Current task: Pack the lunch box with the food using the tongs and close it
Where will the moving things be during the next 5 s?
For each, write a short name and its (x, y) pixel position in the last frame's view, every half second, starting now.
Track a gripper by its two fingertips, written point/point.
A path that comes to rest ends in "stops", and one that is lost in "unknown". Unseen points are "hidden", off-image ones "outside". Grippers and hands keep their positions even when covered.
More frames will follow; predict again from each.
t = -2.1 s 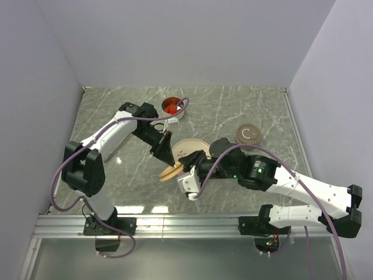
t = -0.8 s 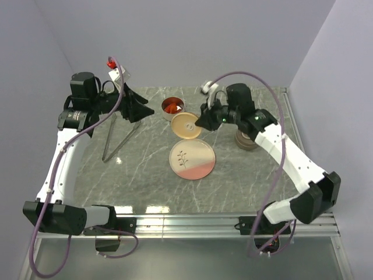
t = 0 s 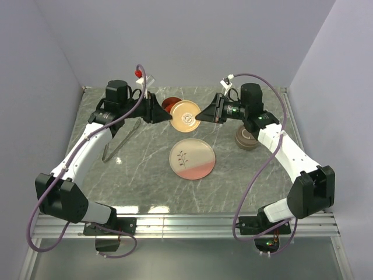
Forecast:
round tan lid: (185, 116) (185, 116) (183, 115) (176, 111) (173, 98) (173, 101) stops
robot's left gripper: (169, 115)/(171, 116) (171, 115)/(173, 116) (173, 115)/(174, 115) (163, 112)/(164, 111) (163, 98)/(164, 98) (163, 104)/(164, 103) (163, 105)/(164, 104) (162, 107)/(166, 103) (154, 106)/(159, 102) (157, 97)/(164, 96) (159, 97)/(165, 98)
robot's right gripper: (195, 117)/(197, 118) (195, 117)/(197, 117) (195, 117)/(196, 117) (207, 112)/(217, 115) (218, 116)/(229, 118) (219, 118)/(230, 119) stops

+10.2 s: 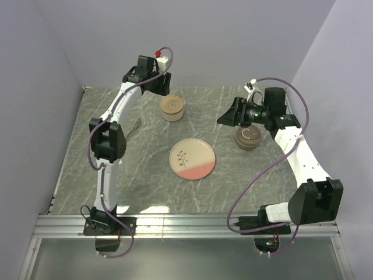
round tan lid: (172, 105) (172, 105) (172, 105) (172, 105) (172, 105) (172, 105) (172, 105) (172, 105) (172, 105) (172, 105) (193, 103)
cream round lunch container with red food: (173, 109) (173, 109) (173, 109) (173, 109) (173, 109) (173, 109) (173, 109) (173, 109) (173, 109) (173, 109) (193, 107)
robot's left gripper: (160, 90)/(169, 93) (166, 96)/(178, 101) (166, 102)/(177, 108) (167, 102)/(177, 107) (166, 103)/(176, 109) (167, 103)/(176, 109) (167, 103)/(176, 108) (151, 91)/(160, 97) (148, 100)/(152, 105) (156, 103)/(159, 109) (180, 106)/(182, 112)
robot's right gripper: (217, 121)/(227, 121) (217, 124)/(229, 124) (217, 126)/(229, 126) (218, 126)/(229, 126) (218, 126)/(230, 126) (218, 126)/(230, 126) (218, 127)/(230, 127) (218, 130)/(231, 129) (219, 133)/(231, 131) stops

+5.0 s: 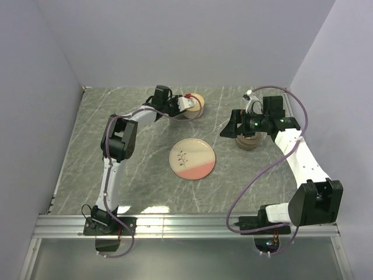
round tan lid: (193, 103) (209, 102) (209, 102) (209, 102) (210, 103) (221, 112) (229, 120) (229, 121) (229, 120) (234, 117) (242, 113)
cream round lunch container with red food: (193, 107) (209, 107) (209, 107) (209, 107) (210, 108) (220, 117) (228, 125) (228, 125) (228, 124) (233, 122) (240, 118)
robot's left gripper: (180, 106)/(182, 112) (196, 109)/(198, 116) (177, 72)/(184, 74) (191, 94)/(195, 90) (199, 99)/(203, 94) (216, 109)/(219, 104) (213, 108)/(217, 103) (153, 61)/(162, 60) (128, 85)/(139, 81) stops
robot's right gripper: (221, 134)/(233, 133) (224, 134)/(237, 133) (226, 131)/(239, 130) (231, 131)/(245, 131) (233, 135)/(247, 135) (234, 136)/(248, 136) (234, 136)/(249, 133) (213, 124)/(226, 111) (212, 122)/(219, 108) (220, 124)/(224, 110) (231, 122)/(236, 110)

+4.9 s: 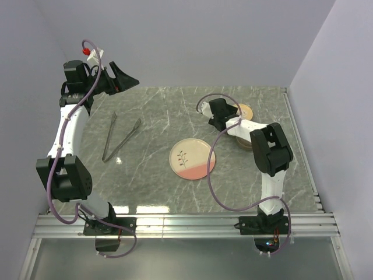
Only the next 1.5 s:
robot's left gripper: (127, 85)/(138, 82) (127, 85)/(138, 81) (117, 91)/(132, 88) (111, 110)/(129, 109)
robot's right gripper: (230, 122)/(235, 109) (234, 125)/(241, 114) (231, 105)/(248, 92) (240, 128)/(259, 123)

